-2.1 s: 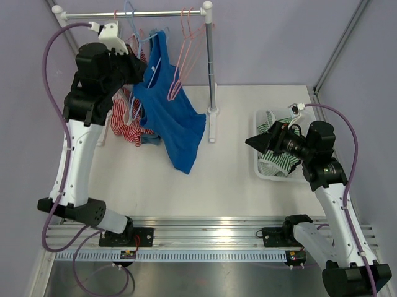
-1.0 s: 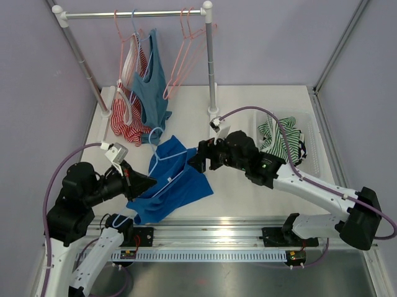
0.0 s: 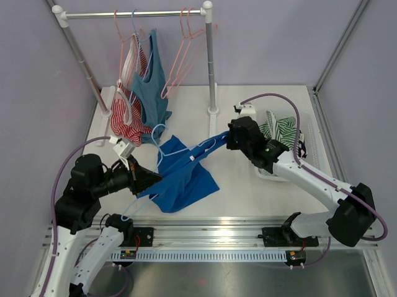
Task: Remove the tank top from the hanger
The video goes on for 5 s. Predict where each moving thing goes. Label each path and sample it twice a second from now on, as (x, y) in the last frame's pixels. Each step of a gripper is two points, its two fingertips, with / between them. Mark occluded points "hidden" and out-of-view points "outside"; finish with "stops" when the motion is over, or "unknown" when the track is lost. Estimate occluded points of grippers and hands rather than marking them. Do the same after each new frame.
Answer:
blue tank top: (182, 174) (191, 174) (211, 176) (218, 179) (219, 180) (219, 180) (219, 180) (219, 180) (219, 180) (219, 180) (237, 162)
light blue hanger: (167, 168) (182, 137) (187, 107) (164, 97) (162, 79) (169, 58) (174, 53) (178, 55) stops
robot's left gripper: (162, 176)/(162, 176) (174, 154)/(174, 155) (210, 133)/(210, 134) (159, 116)/(159, 116) (152, 100)/(153, 100) (173, 60)/(173, 60) (176, 54)/(177, 54) (180, 57)/(181, 57) (167, 67)/(189, 68) (131, 91)/(157, 91) (118, 137)/(142, 134)
robot's right gripper: (228, 137)/(228, 137) (230, 143)/(230, 143) (241, 158)/(241, 158) (229, 167)/(246, 159) (226, 168)/(244, 159) (225, 170)/(242, 161) (224, 170)/(241, 162) (222, 171)/(239, 163) (215, 174)/(234, 168) (220, 175)/(221, 174) (247, 137)/(248, 137)

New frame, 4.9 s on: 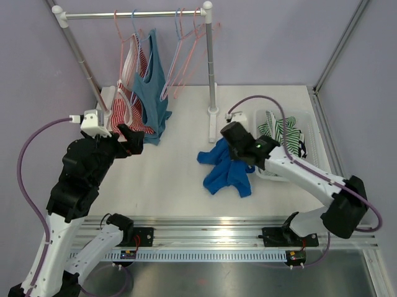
blue tank top: (228, 167) (260, 148) (284, 137) (280, 143) stops
teal tank top: (152, 96) (152, 96) (152, 96) (152, 96) (152, 96) (152, 96) (152, 96) (152, 96) (152, 95) (154, 97) (154, 126)
light blue hanger: (141, 59) (141, 59) (141, 59) (141, 59) (141, 59) (141, 59) (141, 59) (141, 59) (142, 56) (138, 59) (137, 101)
robot's left gripper: (119, 133)/(143, 131) (118, 146)/(142, 145) (117, 148)/(141, 146) (111, 148)/(136, 145) (101, 126)/(128, 122) (112, 80)/(141, 78) (125, 59)/(150, 59) (135, 63)/(146, 63) (142, 61)/(143, 61) (136, 52)/(137, 52) (144, 107)/(145, 107)
robot's right gripper: (236, 151)/(236, 151) (298, 112)/(299, 113) (297, 118)/(297, 118) (281, 147)/(281, 147) (281, 130)/(303, 136) (268, 122)/(284, 126) (251, 136)/(262, 138) (248, 138)/(259, 138) (247, 139)/(258, 139) (247, 140)/(259, 139) (244, 141)/(256, 139)

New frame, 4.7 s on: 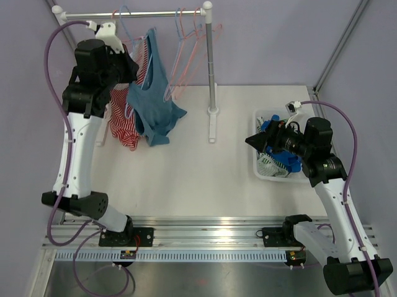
teal tank top: (154, 99) (154, 139) (159, 167) (167, 173) (172, 172) (184, 170) (201, 171) (211, 181) stops
light blue hanger: (180, 57) (181, 57) (181, 57) (180, 57) (179, 57) (178, 57) (177, 57) (177, 57) (177, 57) (180, 57) (188, 57)
light blue hanger: (136, 62) (137, 120) (149, 164) (168, 176) (172, 174) (183, 166) (211, 141) (186, 101) (152, 106) (148, 91) (169, 67)
robot's left gripper: (137, 66)/(138, 65) (137, 129)/(137, 129) (153, 173)/(153, 173) (166, 180)/(166, 180) (168, 179)/(168, 179) (172, 175)/(173, 175) (200, 164)/(200, 164) (176, 112)/(176, 112) (145, 122)/(146, 122) (149, 92)/(149, 92) (171, 67)/(172, 67)
robot's right gripper: (247, 139)/(259, 138) (238, 144)/(249, 141) (208, 156)/(218, 149) (197, 159)/(208, 154) (209, 150)/(209, 150) (231, 138)/(231, 138) (239, 140)/(239, 140) (233, 153)/(233, 153) (210, 164)/(227, 158) (212, 160)/(230, 152) (214, 163)/(231, 155)

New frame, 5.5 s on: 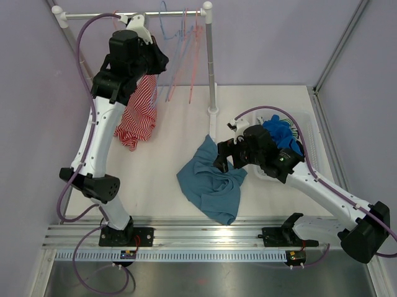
blue tank top: (280, 144) (280, 144) (280, 144) (280, 144) (280, 144) (280, 144) (279, 144) (274, 143) (267, 141) stops
teal tank top: (213, 182) (213, 182) (213, 182) (212, 183) (215, 187) (260, 125) (278, 141) (282, 147) (277, 144) (280, 145) (280, 145)
light blue hanger: (166, 56) (170, 50) (171, 55) stops
white plastic basket: (287, 145) (287, 145) (287, 145) (287, 145) (287, 145) (287, 145) (287, 145) (282, 144) (275, 143) stops
robot's left gripper: (166, 59)/(166, 59) (171, 53)/(171, 53) (164, 65)/(180, 64) (129, 79)/(154, 74) (112, 131)/(137, 126) (108, 150)/(134, 147) (111, 148)/(136, 147) (104, 149)/(130, 145) (93, 132)/(121, 126) (94, 87)/(123, 81) (96, 61)/(121, 57)
robot's right gripper: (214, 164)/(232, 155) (214, 164)/(232, 156) (211, 168)/(229, 161) (199, 179)/(216, 171) (211, 168)/(211, 168) (272, 107)/(272, 107) (294, 117)/(294, 117) (283, 147)/(283, 147) (280, 131)/(301, 137) (266, 121)/(285, 127) (239, 139)/(252, 137)

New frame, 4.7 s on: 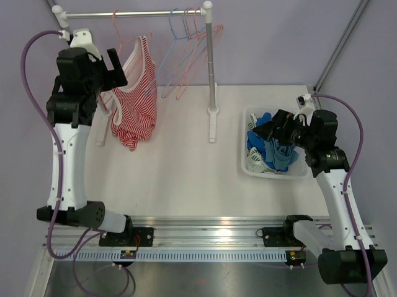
red and white striped tank top: (133, 98) (133, 98) (134, 98) (135, 99) (135, 97) (134, 109) (140, 139) (149, 161) (152, 162) (157, 161) (165, 160)
pink hanger: (123, 59) (123, 59) (124, 59) (129, 57) (130, 54) (123, 80) (134, 128) (162, 166) (166, 168) (170, 162) (173, 152)
robot's left gripper: (94, 77)/(122, 72) (102, 62)/(121, 59) (115, 61)/(122, 60) (124, 58)/(125, 58) (124, 48)/(124, 48) (120, 75)/(120, 75) (133, 140)/(133, 140) (156, 171)/(156, 171) (161, 172)/(161, 173) (163, 172)/(163, 172) (160, 163)/(160, 163)
robot's right gripper: (254, 129)/(268, 132) (237, 140)/(250, 138) (236, 142)/(250, 138) (237, 143)/(250, 139) (237, 144)/(251, 138) (237, 144)/(250, 137) (223, 153)/(234, 145) (198, 163)/(211, 155) (200, 153)/(200, 153) (224, 139)/(224, 139) (216, 146)/(216, 146)

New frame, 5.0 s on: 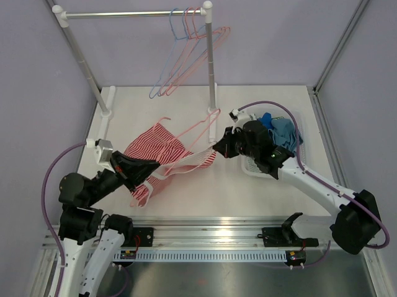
red and white striped tank top: (165, 160) (155, 171) (193, 175) (212, 183) (210, 183) (210, 183) (210, 183) (210, 183) (209, 183) (213, 173) (242, 136)
light blue hanger: (182, 55) (182, 55) (184, 56) (186, 56) (186, 56) (185, 56) (186, 56) (188, 57) stops
light blue hanger: (174, 54) (174, 54) (175, 54) (175, 54) (174, 54) (175, 54) (177, 55) (182, 56) stops
pink hanger: (174, 152) (138, 93) (95, 75) (122, 116) (136, 97) (145, 57) (157, 54) (166, 57) stops
robot's left gripper: (159, 161)/(159, 161) (132, 123)/(132, 123) (93, 98)/(93, 99) (120, 123)/(121, 123) (133, 94)/(133, 94) (143, 55)/(143, 55) (156, 54)/(156, 54) (152, 68)/(172, 65) (114, 96)/(138, 89) (111, 134)/(134, 129) (108, 154)/(133, 151)
robot's right gripper: (215, 146)/(215, 146) (204, 154)/(204, 154) (225, 146)/(225, 146) (196, 158)/(208, 152) (207, 151)/(226, 143) (216, 159)/(235, 150) (216, 166)/(235, 157) (206, 172)/(224, 165) (200, 180)/(216, 172) (210, 170)/(210, 170) (246, 114)/(246, 114)

